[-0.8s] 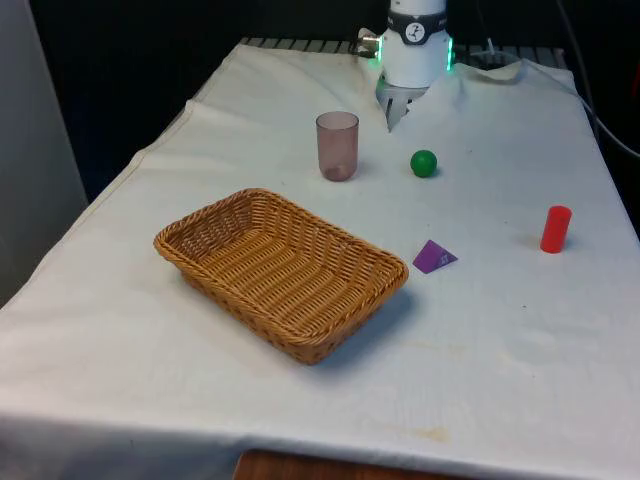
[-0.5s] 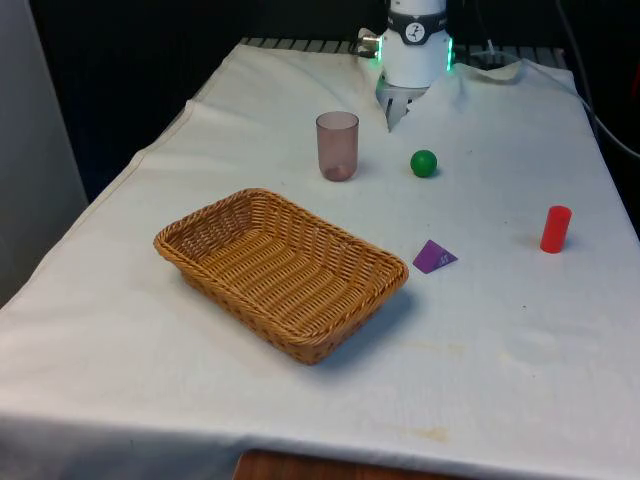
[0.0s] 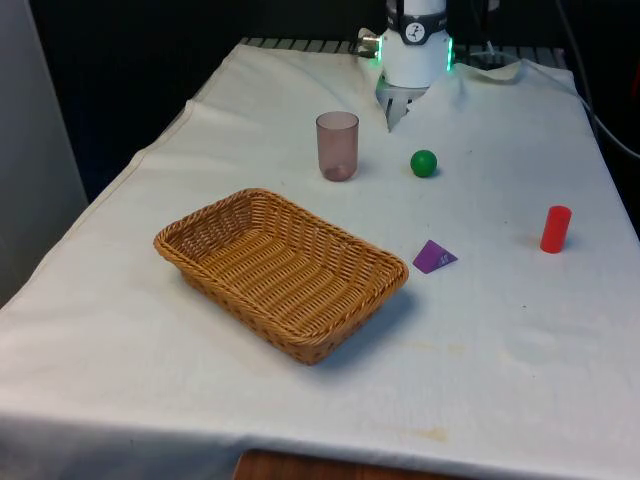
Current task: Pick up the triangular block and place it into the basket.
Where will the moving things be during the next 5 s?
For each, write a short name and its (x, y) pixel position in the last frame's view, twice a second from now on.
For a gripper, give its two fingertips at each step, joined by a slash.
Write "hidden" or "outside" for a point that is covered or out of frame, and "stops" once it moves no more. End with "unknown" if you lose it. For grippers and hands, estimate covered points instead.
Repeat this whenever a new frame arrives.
black two-finger gripper: (400, 24)/(485, 30) (418, 49)/(501, 53) (429, 87)/(510, 92) (436, 123)/(515, 130) (430, 151)/(505, 163) (424, 180)/(496, 195) (416, 204)/(484, 223) (411, 218)/(475, 241) (404, 232)/(465, 259) (414, 256)/(443, 271) (416, 251)/(440, 263)

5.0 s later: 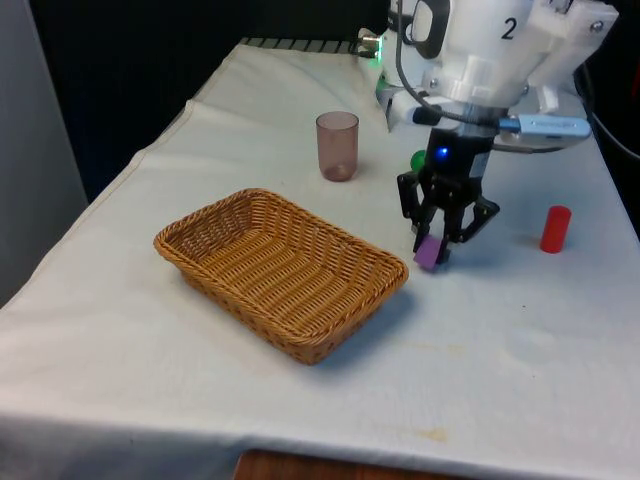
purple triangular block: (432, 253) (426, 227) (415, 194) (380, 188) (346, 181) (319, 201) (295, 228) (270, 254) stops
black two-finger gripper: (416, 251)/(440, 263) (410, 227)/(435, 239) (399, 195)/(424, 207) (364, 189)/(389, 201) (329, 182)/(354, 195) (303, 201)/(328, 216) (278, 227)/(303, 243) (254, 252)/(279, 270) (255, 241)/(288, 265) (255, 231)/(296, 259) (256, 220)/(305, 254)

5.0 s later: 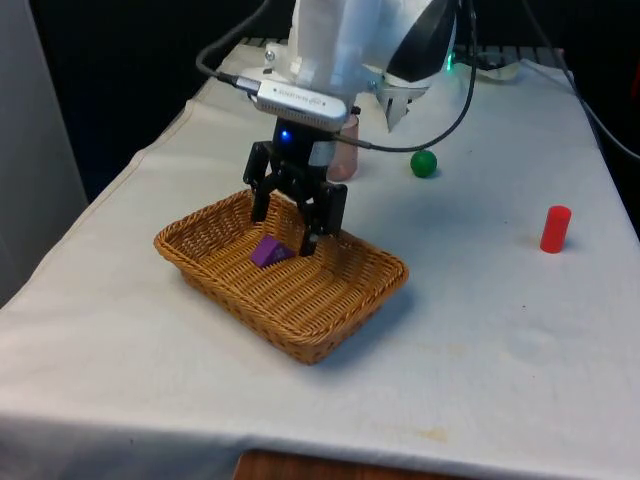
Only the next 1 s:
black two-finger gripper: (256, 220)/(305, 254) (259, 193)/(309, 227) (263, 166)/(313, 199)

